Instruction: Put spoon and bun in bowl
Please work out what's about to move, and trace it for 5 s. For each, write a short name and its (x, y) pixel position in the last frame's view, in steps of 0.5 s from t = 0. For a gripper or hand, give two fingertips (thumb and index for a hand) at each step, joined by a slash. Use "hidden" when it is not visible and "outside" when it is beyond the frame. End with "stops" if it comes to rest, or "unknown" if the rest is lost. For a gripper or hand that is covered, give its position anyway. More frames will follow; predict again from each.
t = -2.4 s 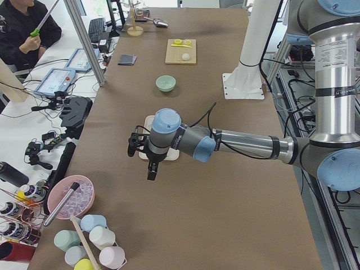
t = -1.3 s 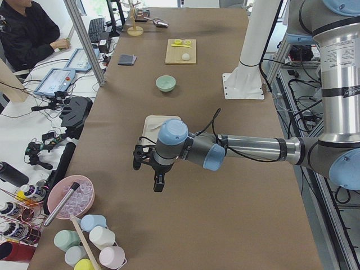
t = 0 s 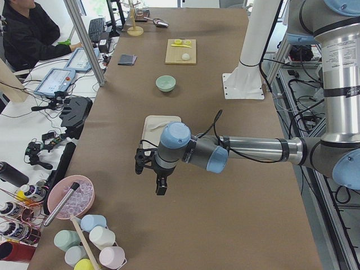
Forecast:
robot's left gripper: (158, 192)/(158, 171) (154, 182)/(156, 162) (144, 163)/(149, 145) (139, 147)/(145, 132) (137, 143)/(142, 130) (142, 136)/(143, 122) (147, 128)/(147, 115) (151, 128)/(150, 116) (157, 128)/(157, 116) (162, 129)/(162, 118) (162, 128)/(162, 121)
robot's right gripper: (184, 3)/outside (184, 3)/outside (179, 2)/outside (176, 13)/(175, 9) (175, 21)/(174, 16) (173, 27)/(173, 22) (173, 36)/(173, 31) (173, 39)/(173, 34) stops

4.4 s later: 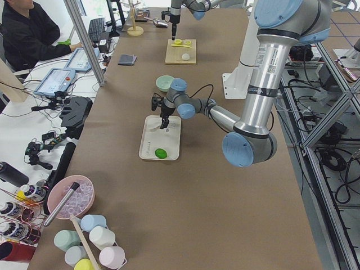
white spoon: (158, 125) (158, 125) (158, 125) (159, 122) (157, 111) (155, 100) (155, 94) (158, 90) (161, 87) (164, 84) (167, 80)
hand on the left: (79, 43)/(83, 45) (74, 42)/(77, 45) (69, 41)/(72, 44) (72, 42)/(76, 44) stops
hand on the right: outside outside outside (40, 47)/(39, 49) (36, 15)/(34, 12) (34, 7)/(32, 2) (33, 7)/(31, 2) (33, 7)/(30, 2) (33, 16)/(32, 16) (33, 26)/(33, 32) (36, 35)/(36, 41)
robot's left gripper: (161, 128)/(161, 118) (162, 128)/(162, 121) (162, 126)/(162, 123) (162, 122)/(162, 120) (161, 113)/(161, 111) (159, 99)/(159, 97) (159, 94)/(159, 92) (161, 91)/(161, 89) (164, 90)/(164, 88) (167, 86)/(167, 84) (173, 82)/(173, 80)
robot's right gripper: (173, 40)/(174, 36) (173, 41)/(174, 37) (174, 42)/(174, 37) (174, 42)/(174, 37) (175, 44)/(176, 39) (182, 53)/(182, 48) (186, 58)/(186, 53) (186, 59)/(186, 55) (182, 55)/(183, 53) (177, 54)/(178, 53) (173, 55)/(174, 54)

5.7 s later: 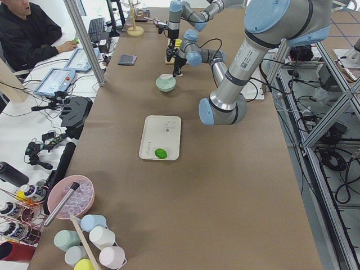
white spoon: (171, 75) (171, 78) (170, 80) (170, 83) (170, 83) (170, 83) (170, 83) (170, 83) hidden hidden (170, 83)
robot's left gripper: (174, 77)/(174, 75) (172, 78)/(171, 77) (169, 80)/(168, 74) (155, 86)/(157, 76) (140, 98)/(143, 88) (135, 100)/(139, 89) (135, 100)/(139, 90) (135, 98)/(138, 87) (132, 104)/(136, 93) (125, 134)/(130, 122) (132, 159)/(134, 142)
robot's right gripper: (171, 56)/(171, 55) (171, 56)/(171, 55) (169, 56)/(169, 55) (163, 64)/(163, 63) (161, 74)/(161, 74) (163, 79)/(164, 78) (162, 79)/(164, 75) (159, 65)/(160, 59) (162, 38)/(161, 32) (164, 20)/(161, 13) (171, 11)/(170, 6)

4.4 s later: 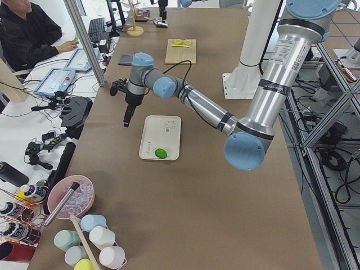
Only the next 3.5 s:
robot's left gripper: (126, 127)/(131, 116) (129, 152)/(132, 137) (142, 181)/(145, 162) (151, 195)/(152, 174) (156, 200)/(156, 180) stops
robot's right gripper: (164, 23)/(161, 17) (169, 12)/(167, 6) (177, 9)/(176, 5) (180, 8)/(180, 4) (182, 8)/(182, 4) stops

